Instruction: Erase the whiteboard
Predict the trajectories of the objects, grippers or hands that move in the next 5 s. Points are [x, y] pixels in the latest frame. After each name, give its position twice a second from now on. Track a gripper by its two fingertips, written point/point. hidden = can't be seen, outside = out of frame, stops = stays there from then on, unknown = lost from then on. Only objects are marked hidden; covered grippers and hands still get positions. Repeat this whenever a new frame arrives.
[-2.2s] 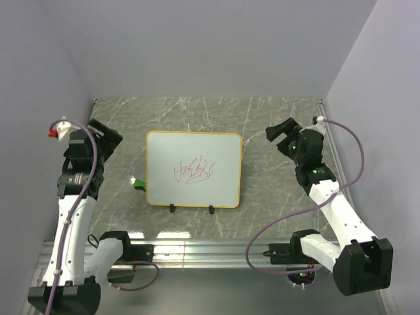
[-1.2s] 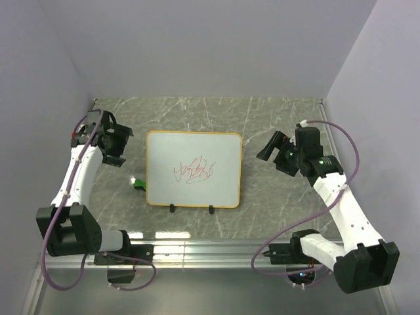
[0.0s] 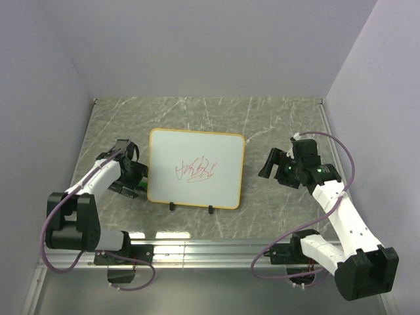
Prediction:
yellow-framed whiteboard: [196, 169] [196, 169] [196, 169] [196, 169] [196, 169] [195, 168] [193, 168] [194, 164] [198, 159] [199, 157] [199, 154]
green eraser: [140, 185] [141, 187] [139, 187] [133, 162] [146, 145] [195, 151] [218, 165] [206, 171] [178, 169] [173, 164] [172, 158]
robot's left gripper: [137, 195]/[146, 178] [140, 197]/[146, 183] [139, 192]/[142, 185] [122, 174]/[125, 168] [144, 145]/[150, 141] [196, 153]/[202, 152] [215, 164]/[221, 164] [218, 176]/[224, 177] [175, 171]/[181, 170] [177, 170]/[182, 168] [210, 170]/[215, 170]
robot's right gripper: [260, 174]/[279, 181] [260, 175]/[280, 182] [260, 175]/[280, 182] [253, 167]/[270, 173] [246, 145]/[255, 153] [242, 148]/[246, 152] [234, 149]/[236, 151] [235, 152]/[237, 153] [235, 155]/[237, 156] [236, 154]/[237, 155] [238, 153]/[239, 153]

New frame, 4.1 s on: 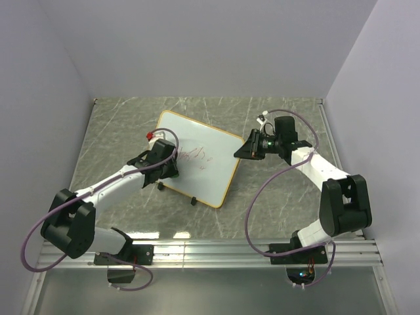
yellow-framed whiteboard: [198, 159] [199, 156] [200, 153] [200, 151] [199, 151] [198, 150] [201, 148] [198, 147] stops
green eraser: [173, 169] [173, 163] [172, 157] [175, 151] [188, 146] [179, 140] [186, 147] [181, 148] [180, 135] [193, 138] [192, 137]
robot's left gripper: [170, 171]/[176, 169] [191, 170]/[197, 169] [209, 168]/[215, 168] [171, 154]/[176, 152] [205, 150]/[210, 150] [178, 143]/[183, 141] [184, 149]/[188, 148] [183, 150]/[188, 149] [175, 139]/[181, 138] [206, 145]/[211, 145] [190, 139]/[195, 139]

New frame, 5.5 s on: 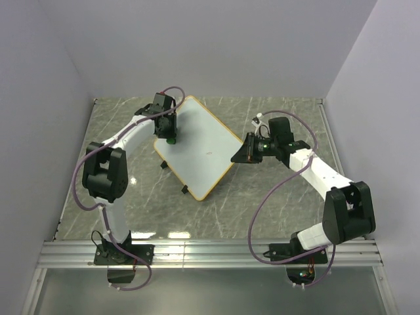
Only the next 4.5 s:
green eraser: [171, 135] [197, 129] [206, 142] [214, 155] [207, 156] [180, 146] [154, 147] [147, 171] [152, 181] [154, 181]
robot's left gripper: [171, 138]/[176, 138] [197, 132]/[202, 132] [198, 137]/[203, 137] [216, 163]/[221, 164] [212, 160]/[217, 161] [176, 150]/[182, 149] [148, 136]/[153, 134] [141, 184]/[146, 182] [133, 186]/[154, 177] [136, 151]/[158, 140]
robot's right gripper: [231, 160]/[232, 161] [231, 163]/[231, 163] [230, 163]/[231, 164] [230, 162]/[230, 163] [227, 161]/[228, 161] [223, 162]/[224, 163] [217, 162]/[230, 165] [226, 153]/[241, 152] [232, 162]/[248, 161] [243, 165]/[260, 164]

